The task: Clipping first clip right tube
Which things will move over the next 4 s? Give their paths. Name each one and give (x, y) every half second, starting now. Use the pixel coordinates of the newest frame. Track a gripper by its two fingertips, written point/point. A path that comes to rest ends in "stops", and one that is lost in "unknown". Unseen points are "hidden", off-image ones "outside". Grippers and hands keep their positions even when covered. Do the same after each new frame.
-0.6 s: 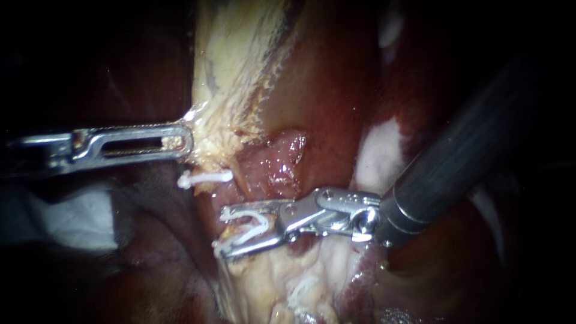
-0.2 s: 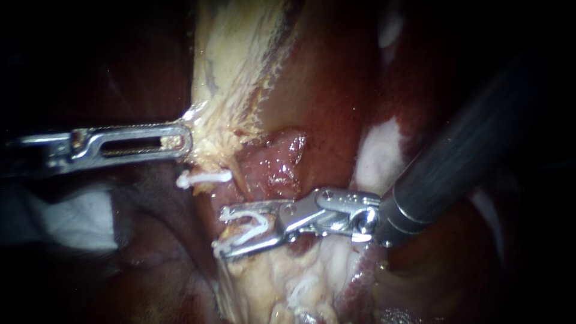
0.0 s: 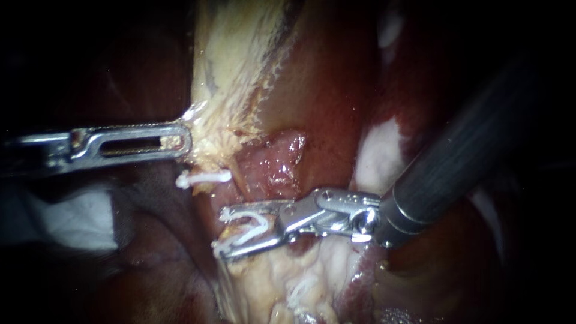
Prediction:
white surgical clip: (244, 228) (269, 211) (287, 200) (272, 210) (258, 220) (250, 229) (241, 238) stops
right gripper: (221, 213)/(221, 255) (244, 193)/(246, 239) (260, 179)/(264, 228) (248, 190)/(251, 238) (235, 202)/(236, 248) (224, 211)/(228, 257) (214, 221)/(220, 267) (213, 229)/(217, 258) (211, 237)/(214, 249)

